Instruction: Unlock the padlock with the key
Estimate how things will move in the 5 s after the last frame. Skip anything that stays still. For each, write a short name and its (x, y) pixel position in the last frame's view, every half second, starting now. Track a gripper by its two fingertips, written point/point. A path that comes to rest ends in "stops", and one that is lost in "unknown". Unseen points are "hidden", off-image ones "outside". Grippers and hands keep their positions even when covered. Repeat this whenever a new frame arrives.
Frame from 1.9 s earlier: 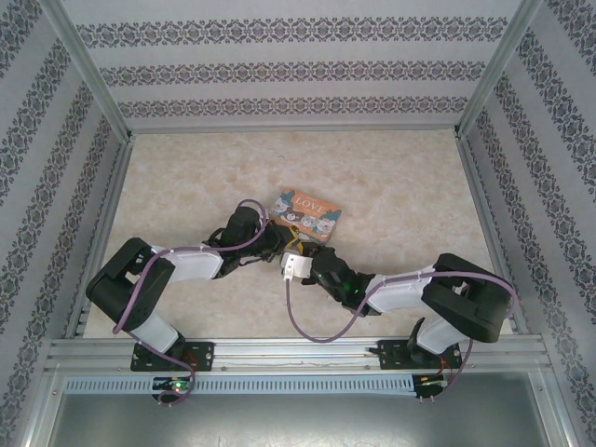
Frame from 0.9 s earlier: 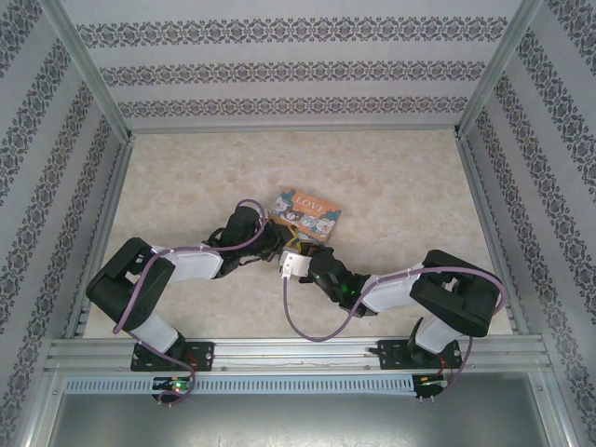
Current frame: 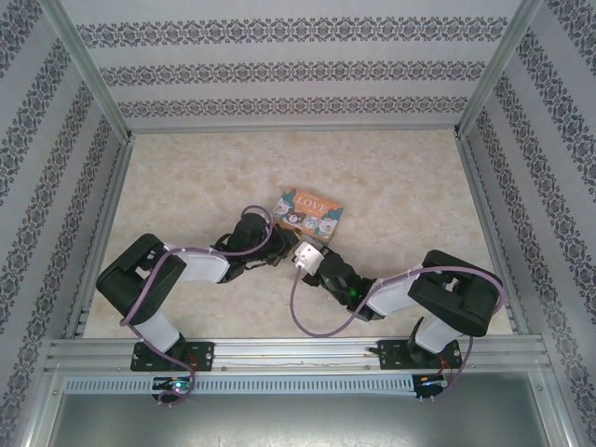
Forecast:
orange LOVE tin box: (308, 215) (310, 217) (310, 217) (316, 214) (322, 212) (324, 213) (324, 213) (324, 213) (324, 213) (323, 211) (318, 212)
small blue padlock: (299, 239) (304, 246) (308, 247) (318, 244) (327, 242) (327, 244) (324, 246) (323, 246) (323, 246) (323, 244) (324, 241)
robot's left gripper: (299, 242)/(300, 241) (304, 248)/(304, 247) (303, 250)/(308, 244) (285, 233)/(297, 227) (256, 220)/(275, 217) (245, 216)/(268, 212) (243, 212)/(265, 207) (256, 201)/(277, 195) (284, 199)/(298, 195) (288, 213)/(300, 209) (288, 223)/(299, 220)
robot's right gripper: (303, 249)/(303, 249) (308, 255)/(308, 255) (310, 253)/(310, 253) (322, 252)/(322, 252) (330, 251)/(330, 251) (331, 254)/(333, 254) (333, 249)/(346, 248) (331, 239)/(353, 241) (325, 243)/(345, 247) (322, 229)/(343, 230) (321, 224)/(342, 222)

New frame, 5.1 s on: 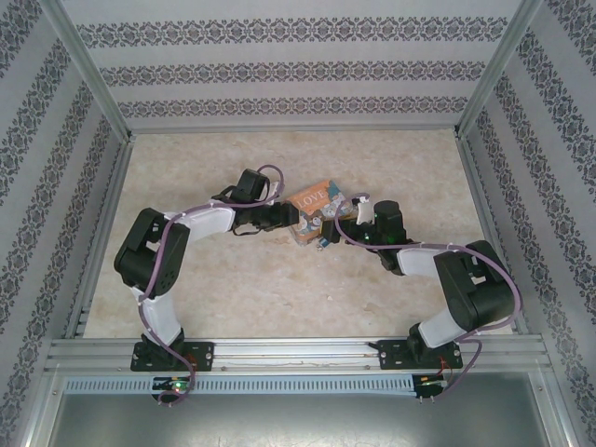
robot's left gripper: (287, 224)/(298, 221) (288, 218)/(298, 215) (305, 210)/(312, 208) stops
robot's right gripper: (321, 224)/(342, 221) (327, 232)/(344, 230) (325, 237)/(337, 237) (321, 232)/(332, 232) (319, 233)/(328, 233) (320, 235)/(327, 234) (322, 236)/(327, 236) (325, 237)/(327, 237) (327, 236)/(328, 236) stops

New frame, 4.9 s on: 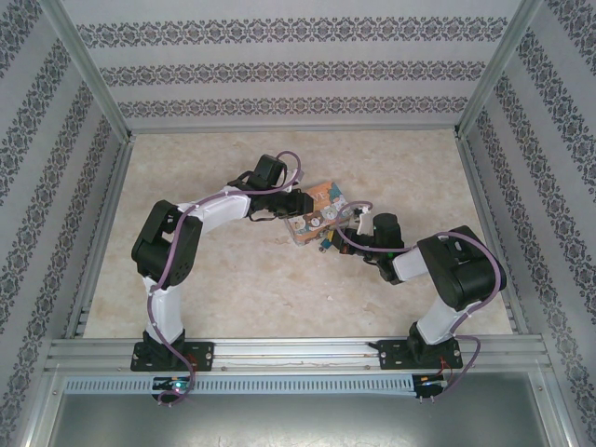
orange LOVE tin box: (317, 212) (317, 212) (317, 210) (318, 210) (319, 210) (318, 210) (313, 210) (308, 210) stops
small blue padlock: (326, 242) (327, 240) (330, 235) (332, 234) (334, 233) (337, 232) (340, 229) (344, 226) (347, 228) (351, 231) (343, 251)
small silver key: (322, 250) (323, 248) (325, 242) (327, 241) (329, 241) (332, 239) (335, 236) (338, 233) (342, 235) (346, 239) (339, 261)
robot's left gripper: (308, 212)/(314, 211) (309, 212)/(314, 211) (308, 213)/(314, 211) (308, 213)/(313, 212) (308, 214)/(313, 213) (308, 214)/(313, 213) (303, 212)/(308, 211) (293, 207)/(299, 205) (284, 205)/(293, 202) (265, 203)/(278, 203) (231, 203)/(255, 208)
robot's right gripper: (330, 234)/(330, 234) (332, 232)/(332, 232) (335, 227)/(335, 227) (337, 227)/(337, 227) (342, 227)/(342, 227) (343, 226)/(343, 226) (348, 225)/(348, 225) (352, 221)/(352, 221) (355, 222)/(355, 222) (357, 225)/(357, 225) (348, 244)/(348, 244)

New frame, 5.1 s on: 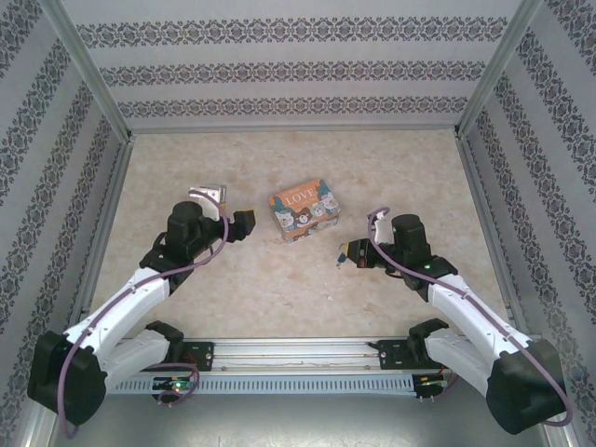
small blue padlock: (342, 255) (335, 276) (333, 287) (329, 289) (323, 286) stops
small silver key: (338, 265) (334, 286) (333, 297) (329, 298) (324, 296) stops
robot's left gripper: (225, 205)/(251, 211) (212, 205)/(243, 212) (211, 207)/(242, 214) (211, 208)/(242, 215) (209, 208)/(241, 215) (209, 208)/(241, 215) (209, 208)/(241, 215) (209, 208)/(241, 214) (206, 208)/(239, 213) (203, 210)/(236, 215) (194, 211)/(228, 213)
robot's right gripper: (345, 248)/(345, 248) (337, 268)/(337, 268) (334, 280)/(334, 280) (329, 282)/(329, 282) (321, 279)/(321, 279) (317, 278)/(318, 278) (316, 279)/(319, 278) (316, 274)/(320, 273) (318, 268)/(329, 265) (325, 263)/(343, 259) (334, 245)/(359, 242)

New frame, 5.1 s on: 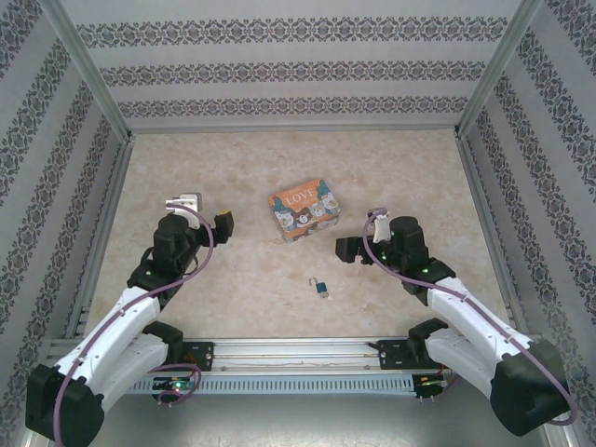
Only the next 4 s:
robot's left gripper: (191, 211)/(225, 212) (179, 209)/(214, 208) (162, 207)/(198, 202) (159, 214)/(192, 207) (162, 215)/(195, 208) (168, 213)/(200, 209) (172, 208)/(203, 205) stops
robot's right gripper: (337, 242)/(362, 239) (358, 226)/(387, 225) (379, 215)/(411, 213) (385, 211)/(416, 212) (385, 209)/(416, 209) (386, 200)/(417, 201) stops

